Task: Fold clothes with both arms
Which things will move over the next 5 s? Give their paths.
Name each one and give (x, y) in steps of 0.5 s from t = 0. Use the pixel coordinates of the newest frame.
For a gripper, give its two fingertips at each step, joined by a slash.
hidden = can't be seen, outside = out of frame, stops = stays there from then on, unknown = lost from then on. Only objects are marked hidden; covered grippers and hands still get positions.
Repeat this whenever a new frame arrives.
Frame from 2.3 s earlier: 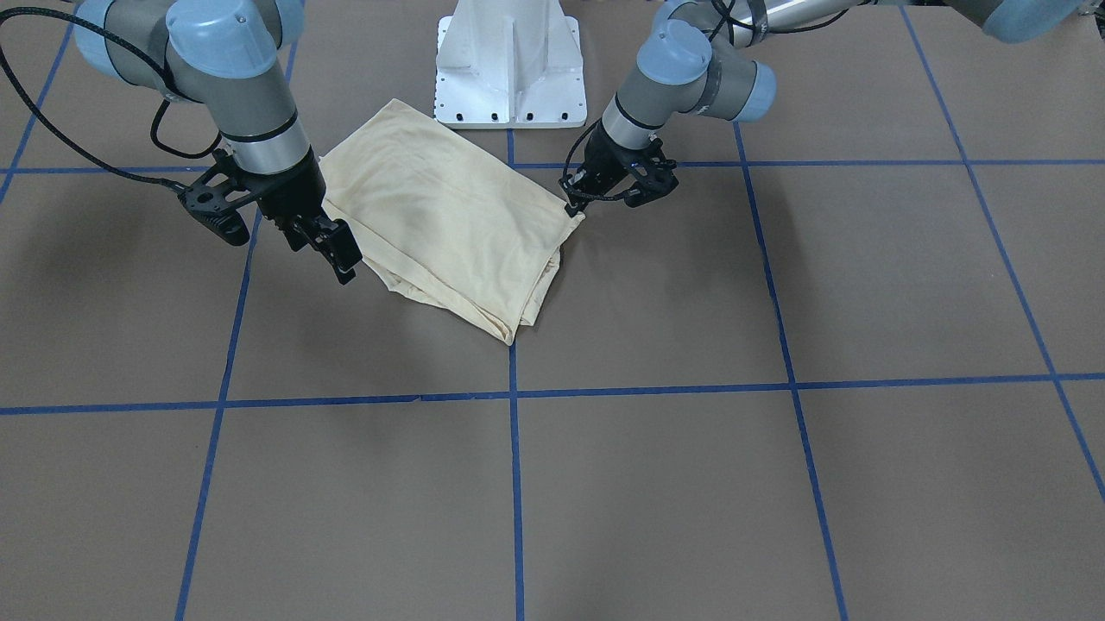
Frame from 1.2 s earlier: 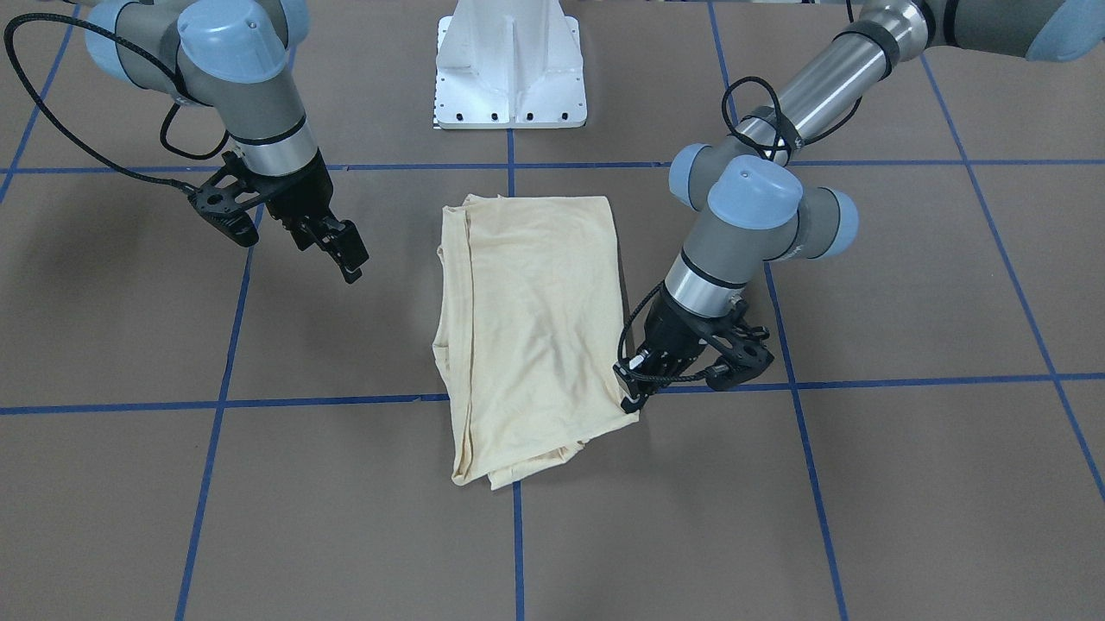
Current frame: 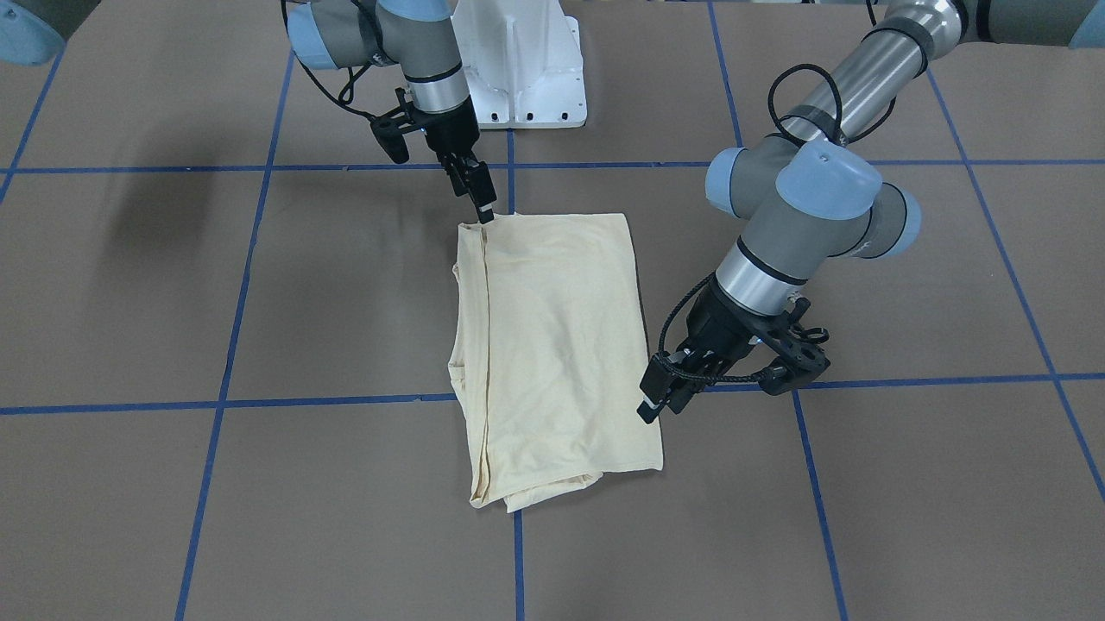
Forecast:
robot's left gripper: (670, 411)/(644, 420) (670, 407)/(643, 416) (671, 402)/(644, 410) (672, 399)/(645, 406) (673, 394)/(646, 401) (673, 393)/(646, 400) (674, 391)/(647, 397) (676, 380)/(649, 386) (679, 352)/(654, 357) (657, 308)/(633, 312) (654, 304)/(630, 308)
robot's right gripper: (485, 221)/(462, 196) (499, 232)/(478, 205) (497, 236)/(478, 210) (495, 237)/(476, 211) (494, 239)/(476, 215) (493, 239)/(479, 220) (491, 241)/(484, 230) (494, 234)/(493, 233) (487, 225)/(487, 224) (483, 212)/(483, 211) (486, 222)/(478, 210)

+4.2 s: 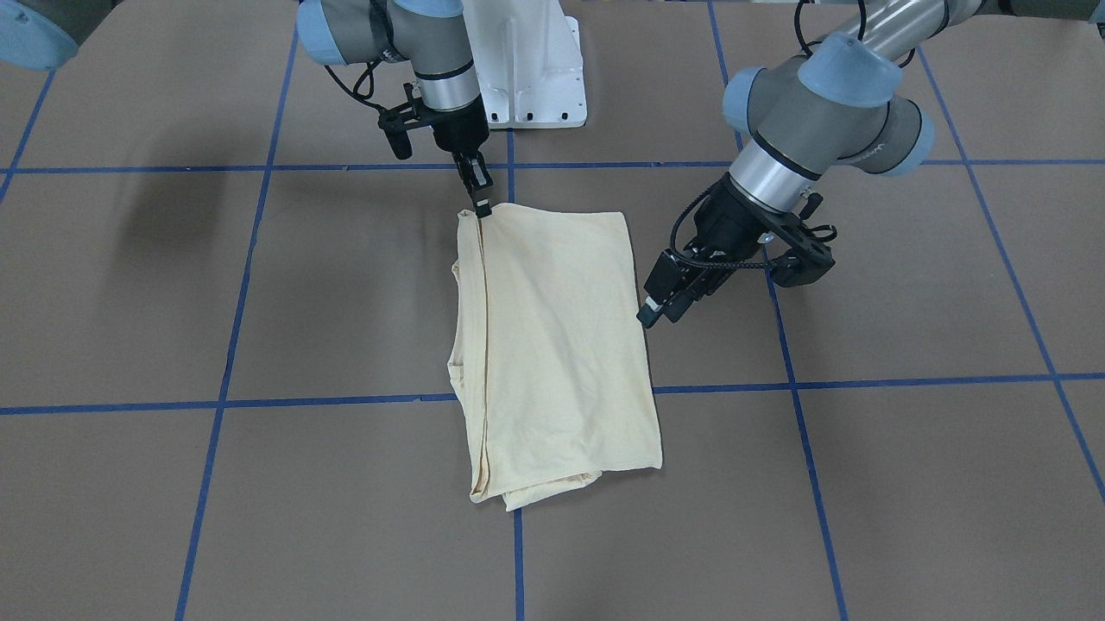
robot's left gripper: (667, 320)/(643, 325) (654, 305)/(631, 309) (653, 303)/(629, 307) (651, 302)/(628, 306) (645, 296)/(622, 300) (646, 290)/(622, 294) (652, 256)/(631, 262) (630, 213)/(614, 223) (616, 194)/(601, 206) stops
robot's right gripper: (484, 216)/(484, 215) (483, 213)/(482, 212) (488, 229)/(477, 207) (500, 237)/(486, 206) (502, 239)/(489, 209) (498, 230)/(496, 226) (493, 227)/(493, 225) (487, 221)/(487, 220) stops

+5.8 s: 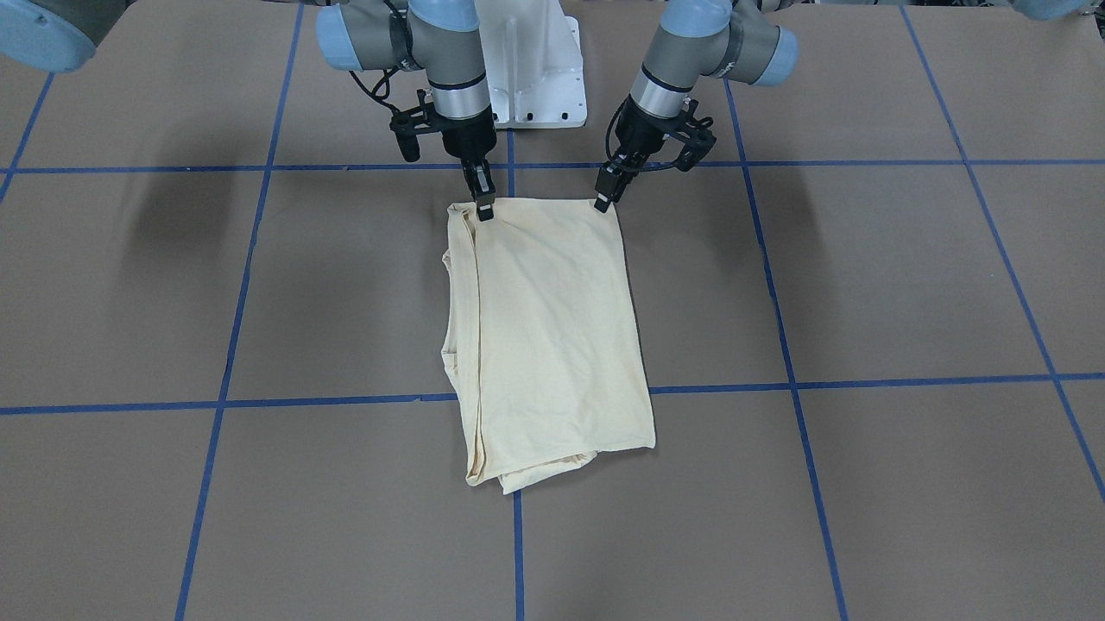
cream folded shirt: (542, 342) (535, 314) (528, 287) (526, 283) (529, 299) (532, 315) (536, 328) (540, 338) (544, 348) stops
robot's left gripper: (611, 203)/(599, 212) (594, 204)/(593, 204) (586, 169)/(586, 169) (586, 113)/(585, 114) (596, 178)/(595, 179) (608, 286)/(607, 286) (624, 352)/(623, 353) (641, 380)/(640, 380) (676, 391)/(657, 405) (703, 391)/(675, 400) (816, 350)/(762, 343)
robot's right gripper: (486, 219)/(485, 218) (485, 219)/(484, 218) (471, 191)/(471, 189) (442, 145)/(442, 143) (449, 197)/(449, 196) (468, 325)/(467, 323) (472, 390)/(470, 388) (496, 439)/(476, 408) (450, 498)/(414, 447) (350, 519)/(302, 474) (153, 513)/(87, 488)

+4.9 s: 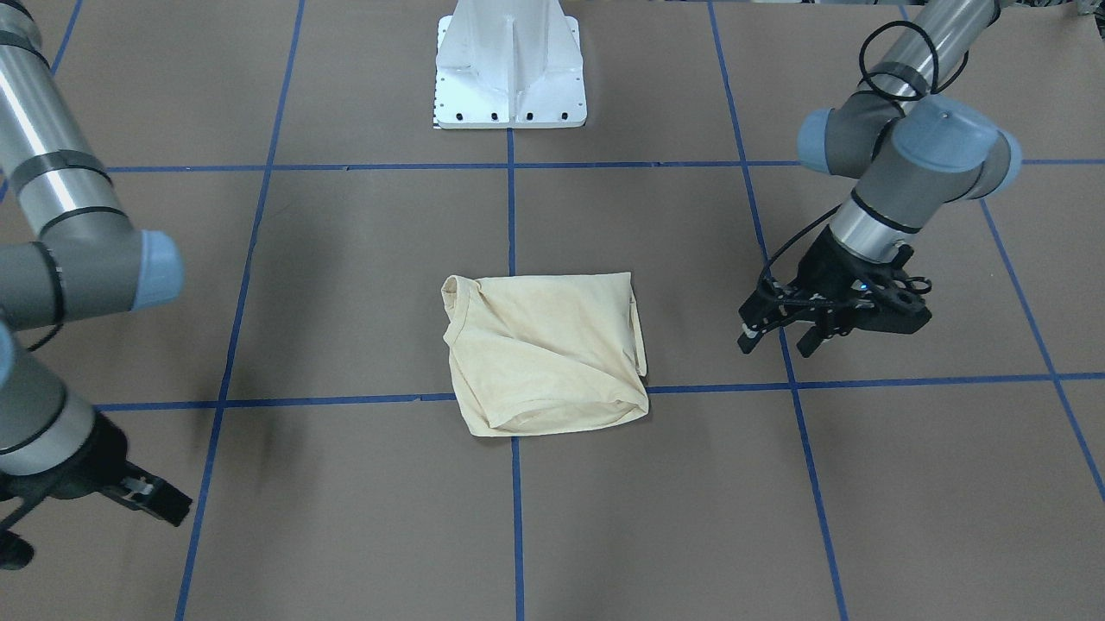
robot's left gripper: (797, 356)/(747, 352) (960, 307)/(896, 283) (1099, 252)/(1029, 226) outside/(1076, 208) outside/(1080, 212) outside/(1082, 219) outside/(1079, 220) outside outside stops
robot's right gripper: (181, 516)/(117, 488) outside outside outside outside outside outside outside outside outside outside

